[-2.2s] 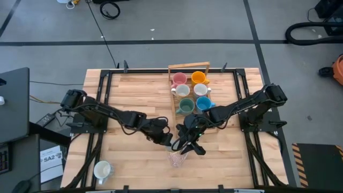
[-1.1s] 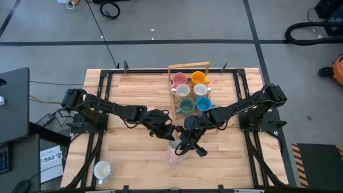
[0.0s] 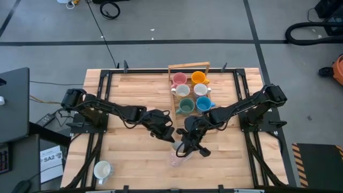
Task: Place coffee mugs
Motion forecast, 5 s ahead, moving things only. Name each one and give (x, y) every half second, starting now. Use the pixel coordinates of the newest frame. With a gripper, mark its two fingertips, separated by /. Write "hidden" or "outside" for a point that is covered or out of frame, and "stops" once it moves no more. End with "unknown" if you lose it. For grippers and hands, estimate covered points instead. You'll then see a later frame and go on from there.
pink patterned mug: (180, 154) (191, 141) (201, 127) (210, 112) (212, 109) (210, 114) (208, 116) stops
robot's right gripper: (184, 156)/(183, 155) (193, 154)/(192, 153) (211, 139)/(210, 138) (219, 117)/(218, 116) (219, 116)/(218, 115) (215, 121)/(214, 120) (213, 124)/(212, 123) (211, 125)/(211, 124) stops

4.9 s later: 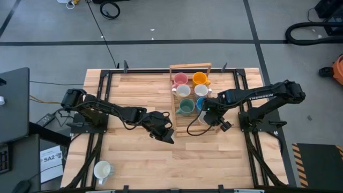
robot's left gripper: (173, 143)/(173, 143) (173, 143)/(173, 143) (173, 143)/(173, 143) (173, 144)/(173, 144) (159, 159)/(159, 159) outside outside (104, 180)/(110, 182) (108, 172)/(113, 173) (107, 168)/(113, 169) (109, 167)/(114, 168)

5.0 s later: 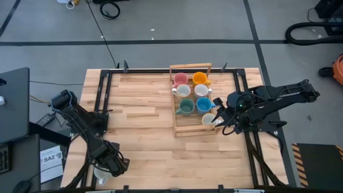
blue and white patterned mug: (103, 171) (105, 166) (120, 157) (140, 129) (161, 104) (176, 109) (180, 112) (182, 115) (182, 118) (181, 119) (180, 120)
robot's left gripper: (109, 167)/(114, 168) (113, 167)/(113, 167) (124, 161)/(124, 161) (143, 134)/(143, 135) (159, 109)/(159, 109) (173, 111)/(173, 112) (178, 114)/(178, 115) (181, 119)/(182, 119) (181, 123)/(181, 123) (180, 124)/(181, 124) (178, 127)/(179, 127)

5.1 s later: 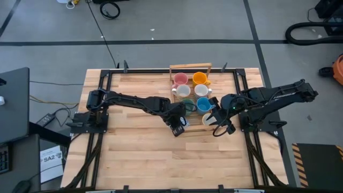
blue and white patterned mug: (180, 120) (181, 121) (186, 121) (191, 121) stops
robot's left gripper: (179, 127)/(179, 127) (181, 126)/(182, 127) (186, 125)/(187, 128) (188, 124)/(190, 127) (188, 124)/(190, 127) (197, 116)/(198, 120) (201, 108)/(202, 112) (182, 99)/(182, 103) (151, 93)/(151, 96) (139, 100)/(139, 104) (129, 101)/(129, 104)
robot's right gripper: (209, 125)/(207, 121) (209, 125)/(207, 121) (209, 125)/(207, 121) (209, 125)/(207, 121) (209, 125)/(207, 121) (207, 125)/(205, 121) (200, 121)/(198, 116) (212, 106)/(211, 100) (231, 97)/(231, 91) (239, 98)/(238, 92) (232, 104)/(231, 99)

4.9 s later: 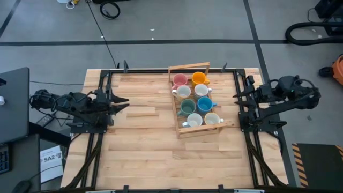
robot's left gripper: (130, 100)/(130, 104) (128, 103)/(128, 106) (130, 102)/(131, 105) (134, 101)/(134, 103) (136, 104)/(136, 107) stops
robot's right gripper: (234, 103)/(232, 97) (230, 106)/(228, 101) (227, 105)/(226, 101) (221, 111)/(220, 106) (220, 113)/(219, 109) (219, 116)/(218, 111) (216, 114)/(215, 110) stops

